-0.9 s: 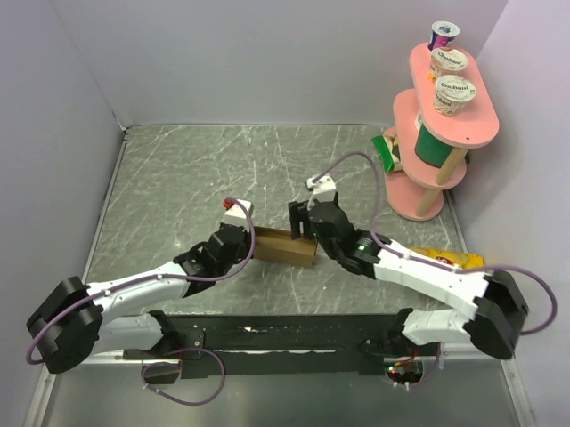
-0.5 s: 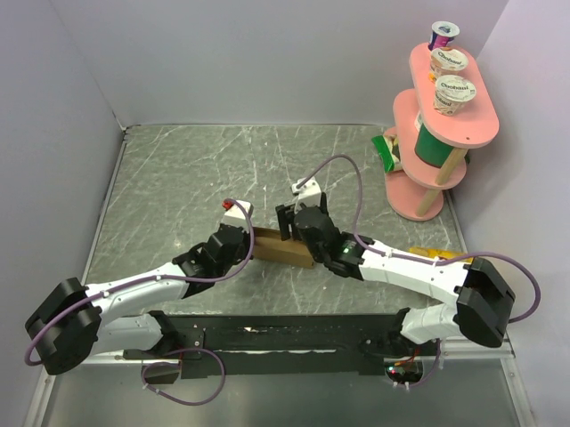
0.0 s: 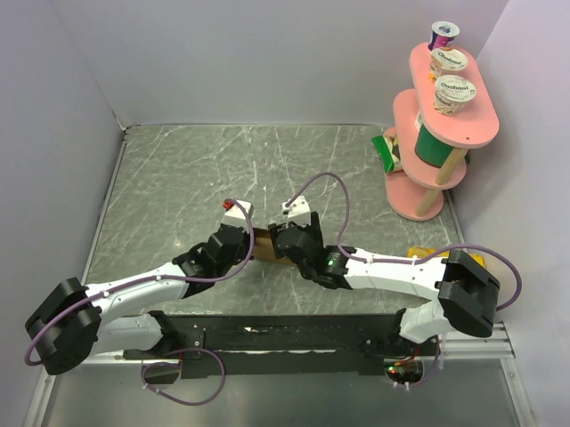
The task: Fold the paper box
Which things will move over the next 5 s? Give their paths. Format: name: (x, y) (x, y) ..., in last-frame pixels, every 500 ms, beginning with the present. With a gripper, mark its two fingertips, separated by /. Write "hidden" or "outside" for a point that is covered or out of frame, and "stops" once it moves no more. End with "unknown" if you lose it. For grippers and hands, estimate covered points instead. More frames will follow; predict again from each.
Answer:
robot's left gripper: (253, 236)/(253, 236) (251, 237)/(256, 238) (243, 245)/(261, 251) (227, 224)/(242, 226) (250, 227)/(260, 227) (250, 228)/(258, 228) (253, 225)/(260, 225) (256, 226)/(260, 226) (258, 225)/(261, 225) (258, 225)/(261, 225) (251, 226)/(262, 226)
robot's right gripper: (278, 237)/(303, 229) (286, 241)/(299, 237) (286, 242)/(299, 237) (287, 242)/(299, 237) (286, 242)/(300, 237) (286, 243)/(299, 238) (286, 243)/(299, 239) (280, 251)/(304, 241) (289, 243)/(305, 236) (299, 247)/(315, 244) (300, 244)/(316, 243)

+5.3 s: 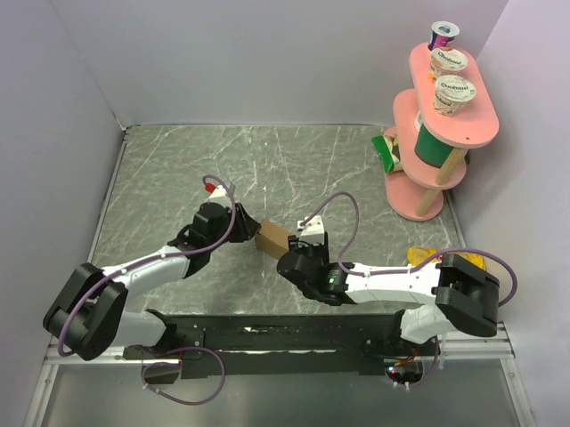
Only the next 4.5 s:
brown paper box: (287, 249) (287, 249) (288, 251) (288, 251) (286, 252) (282, 256) (285, 258) (275, 238) (268, 222) (266, 218)
robot's left gripper: (252, 224)/(259, 224) (255, 227)/(259, 227) (257, 228)/(261, 228) (258, 229)/(262, 229) (258, 228)/(262, 229) (250, 238)/(254, 238) (246, 263)/(251, 262) (246, 256)/(253, 255) (235, 236)/(247, 234) (189, 217)/(211, 207)
robot's right gripper: (299, 244)/(315, 242) (299, 245)/(316, 243) (309, 250)/(334, 248) (314, 259)/(332, 258) (313, 261)/(330, 260) (305, 270)/(321, 269) (309, 288)/(325, 283) (303, 267)/(318, 263) (283, 231)/(299, 225) (318, 201)/(345, 197)

